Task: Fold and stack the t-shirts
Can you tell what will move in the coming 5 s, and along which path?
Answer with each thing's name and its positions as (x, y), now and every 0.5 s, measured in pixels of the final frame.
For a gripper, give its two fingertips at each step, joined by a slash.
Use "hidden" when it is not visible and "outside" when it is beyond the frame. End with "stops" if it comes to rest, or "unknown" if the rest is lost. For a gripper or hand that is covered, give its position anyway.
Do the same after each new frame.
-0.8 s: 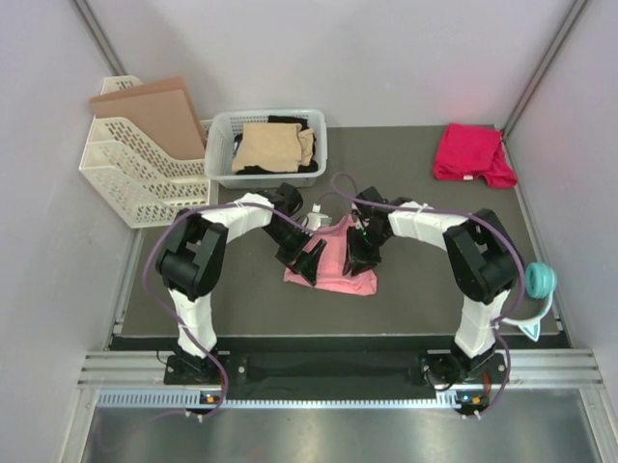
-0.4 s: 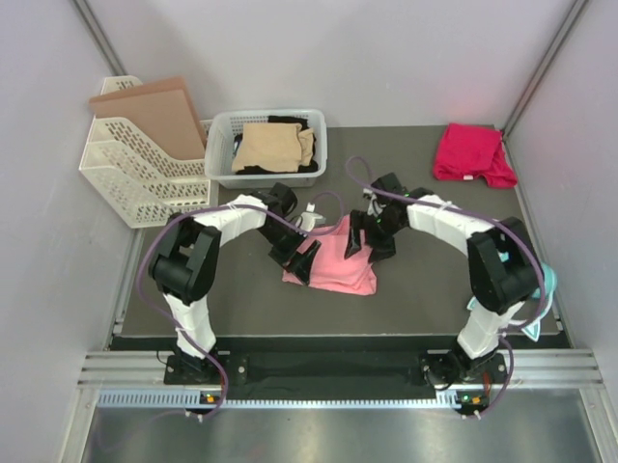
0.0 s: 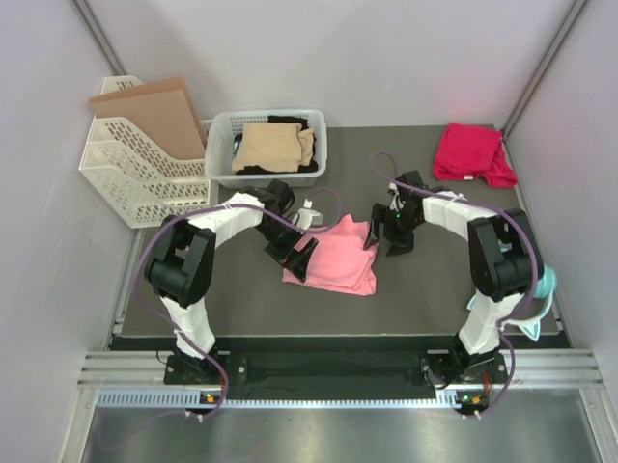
folded pink t-shirt: (334, 258) (334, 258) (334, 258) (334, 258) (334, 258) (333, 254) (331, 247) (409, 162) (450, 148) (468, 152) (469, 159)
robot's left gripper: (287, 267)/(304, 280) (286, 262)/(303, 277) (284, 261)/(301, 276) (284, 262)/(301, 277) (284, 262)/(301, 277) (282, 263)/(299, 278) (280, 258)/(297, 274) (271, 255)/(289, 272) (260, 261)/(279, 277) stops
robot's right gripper: (365, 247)/(386, 254) (347, 245)/(363, 255) (363, 250)/(376, 260) (367, 250)/(378, 264) (360, 244)/(371, 258) (339, 243)/(349, 253) (340, 245)/(340, 246) (411, 143)/(412, 144) (464, 143)/(464, 144) (488, 132)/(491, 140) (497, 150)/(515, 176)

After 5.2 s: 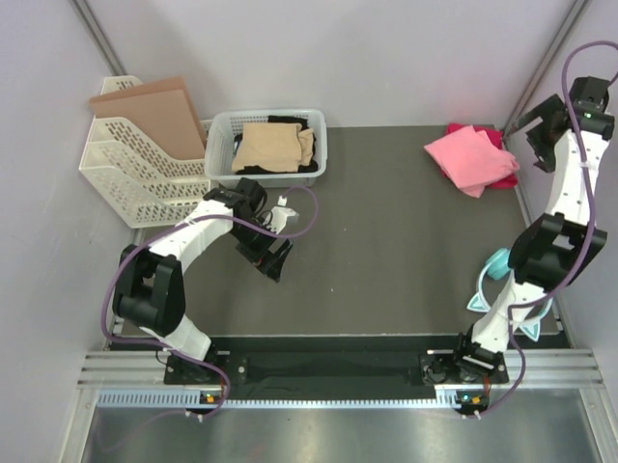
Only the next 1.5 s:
robot's left gripper: (260, 264)/(279, 280) (255, 262)/(274, 278) (248, 269)/(267, 285) (226, 195)/(257, 213)
robot's right gripper: (510, 134)/(532, 162) (466, 142)/(484, 166) (464, 154)/(483, 176) (395, 102)/(430, 99)

